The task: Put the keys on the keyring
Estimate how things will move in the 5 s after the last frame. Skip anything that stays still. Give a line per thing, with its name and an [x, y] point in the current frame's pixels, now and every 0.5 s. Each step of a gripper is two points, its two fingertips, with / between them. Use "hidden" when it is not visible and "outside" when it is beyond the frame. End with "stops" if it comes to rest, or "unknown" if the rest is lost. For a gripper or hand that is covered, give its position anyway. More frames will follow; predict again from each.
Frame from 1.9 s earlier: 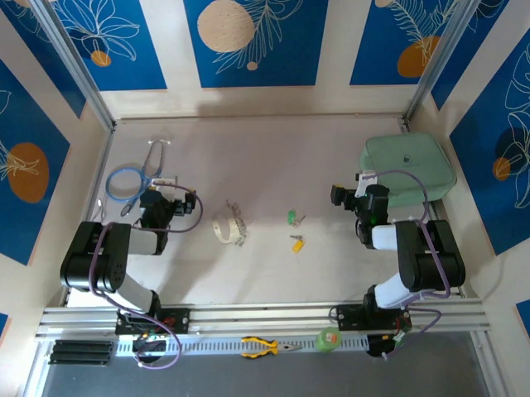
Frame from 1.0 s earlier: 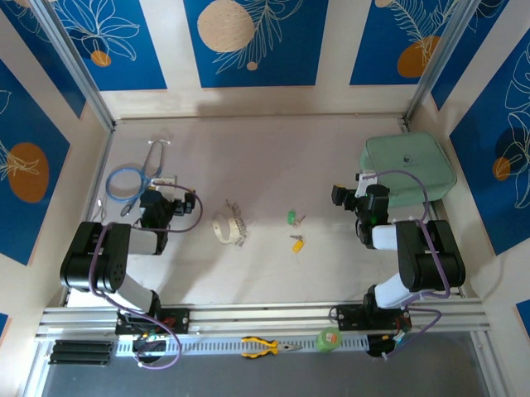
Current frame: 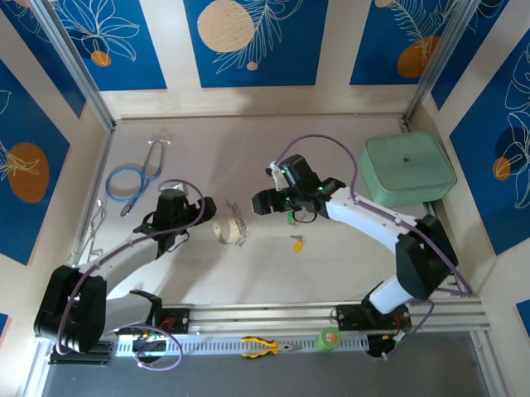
large metal keyring with small clips: [230, 225] [230, 225] [230, 225] [230, 226] [230, 227] [240, 219] [249, 212] [256, 212] [258, 224] [261, 236] [263, 242]
robot's left gripper: [190, 212]/[212, 204] [213, 203]/[228, 197] [222, 203]/[232, 202] [227, 202]/[230, 201] [227, 200]/[228, 200] [241, 180]/[241, 180] [256, 188]/[256, 189] [263, 204]/[263, 205] [264, 213]/[264, 213] [263, 217]/[263, 218] [264, 219]/[264, 220]
robot's right gripper: [261, 198]/[281, 194] [262, 197]/[277, 196] [270, 199]/[286, 200] [272, 198]/[288, 199] [278, 193]/[294, 195] [293, 178]/[307, 180] [288, 178]/[304, 172] [269, 205]/[275, 194] [270, 213]/[273, 204] stops

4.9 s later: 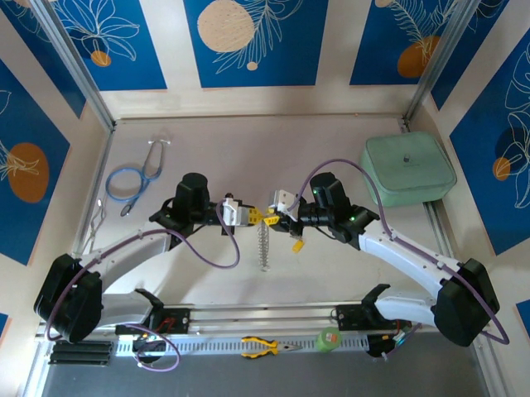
large metal keyring with small clips: [263, 243] [263, 235] [259, 243] [259, 242] [264, 233] [259, 244] [265, 224] [263, 234] [255, 245] [255, 243] [275, 225]
robot's left gripper: [264, 219]/[264, 219] [264, 219]/[264, 220] [258, 215]/[259, 228] [262, 221]/[261, 230] [262, 225]/[262, 231] [262, 227]/[262, 229] [260, 227]/[260, 228] [258, 223]/[258, 224] [257, 226]/[257, 226] [257, 227]/[257, 228] [253, 219]/[255, 231]
robot's right gripper: [269, 212]/[271, 206] [269, 212]/[269, 212] [273, 212]/[273, 212] [269, 215]/[269, 215] [267, 216]/[267, 216] [265, 218]/[265, 218] [275, 220]/[277, 213] [269, 225]/[270, 219] [264, 221]/[265, 215] [264, 218]/[264, 217] [273, 215]/[273, 215]

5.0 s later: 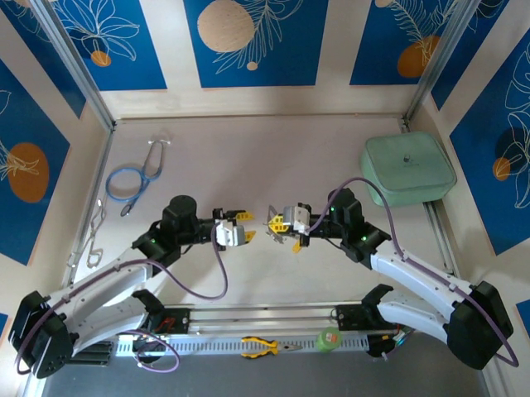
large metal keyring with small clips: [275, 225] [259, 246] [261, 248] [263, 241] [266, 241] [260, 222] stops
key with yellow tag: [297, 243] [297, 243] [297, 243] [297, 243] [297, 243] [297, 243] [297, 243] [297, 243] [297, 243] [297, 243] [284, 236]
robot's left gripper: [254, 219]/[255, 232] [263, 226]/[263, 235] [265, 229]/[265, 232] [264, 227]/[264, 234] [264, 230]/[264, 230] [255, 210]/[255, 211] stops
robot's right gripper: [273, 216]/[273, 215] [270, 221]/[270, 220] [267, 222]/[268, 222] [267, 221]/[267, 221] [267, 220]/[267, 220] [298, 200]/[303, 199] [307, 236]/[314, 236] [306, 235]/[313, 235] [307, 233]/[310, 233] [307, 233]/[310, 233] [304, 229]/[304, 229]

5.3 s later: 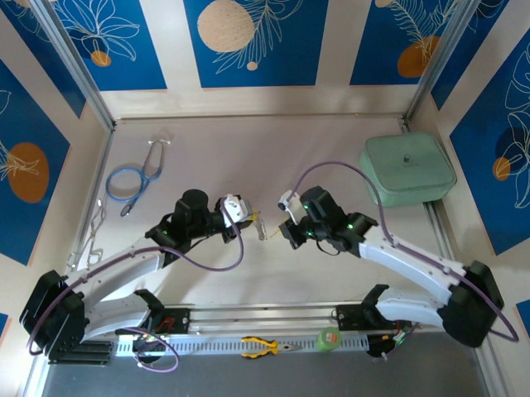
large metal keyring with small clips: [260, 226] [263, 236] [266, 239] [266, 239] [264, 237] [267, 234] [267, 236] [271, 237] [274, 243] [274, 246] [275, 249]
key with yellow tag: [276, 232] [275, 235] [270, 234] [268, 231] [268, 226] [271, 223] [272, 224] [276, 230] [277, 238] [277, 241] [278, 244]
robot's left gripper: [256, 214]/[257, 215] [264, 225]/[264, 226] [267, 230]/[267, 231] [267, 231]/[267, 231] [266, 225]/[266, 226] [265, 222]/[265, 222] [266, 220]/[266, 220] [272, 226]/[272, 226] [275, 234]/[275, 234] [276, 236]/[276, 237] [274, 231]/[274, 242]
robot's right gripper: [287, 219]/[287, 219] [279, 228]/[279, 228] [274, 224]/[275, 224] [273, 220]/[273, 220] [275, 213]/[275, 213] [277, 210]/[277, 209] [279, 208]/[283, 205] [280, 218]/[283, 209] [279, 228]/[281, 222] [280, 231]/[281, 225] [280, 234]/[281, 234]

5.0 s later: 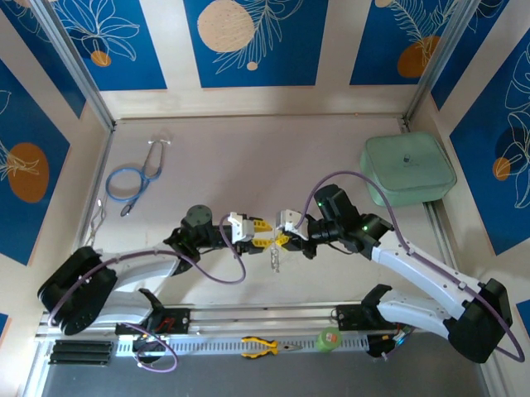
key with yellow tag: [278, 244] [273, 241] [277, 239] [278, 238] [279, 235] [278, 233] [279, 233] [280, 237] [279, 239] [277, 240] [275, 241]
robot's left gripper: [274, 231]/[274, 242] [271, 238]/[271, 238] [273, 235]/[273, 236] [274, 234]/[274, 234] [273, 230]/[274, 231] [273, 230]/[273, 231] [273, 229]/[273, 229] [276, 232]/[276, 233] [276, 236]/[276, 237] [276, 236]/[276, 239] [272, 232]/[272, 241]
robot's right gripper: [281, 234]/[281, 234] [277, 230]/[277, 230] [283, 226]/[285, 219] [282, 226]/[286, 219] [282, 228]/[286, 224] [285, 222]/[285, 222] [282, 222]/[285, 220] [281, 229]/[283, 222] [281, 229]/[283, 222] [280, 230]/[280, 229] [276, 227]/[276, 226]

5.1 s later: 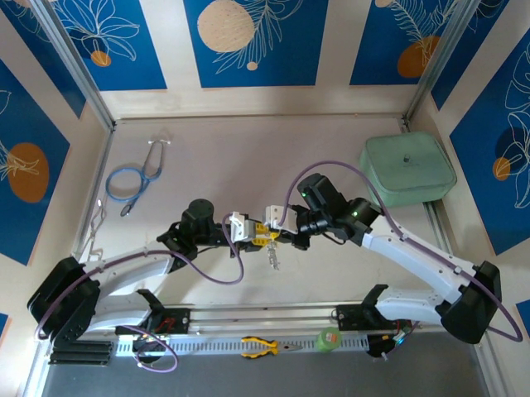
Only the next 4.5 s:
robot's right gripper: [276, 227]/[276, 227] [276, 229]/[277, 226] [279, 227]/[281, 221] [276, 227]/[276, 226] [275, 227]/[275, 227] [280, 223]/[282, 217] [276, 228]/[278, 220] [275, 226]/[275, 226] stops

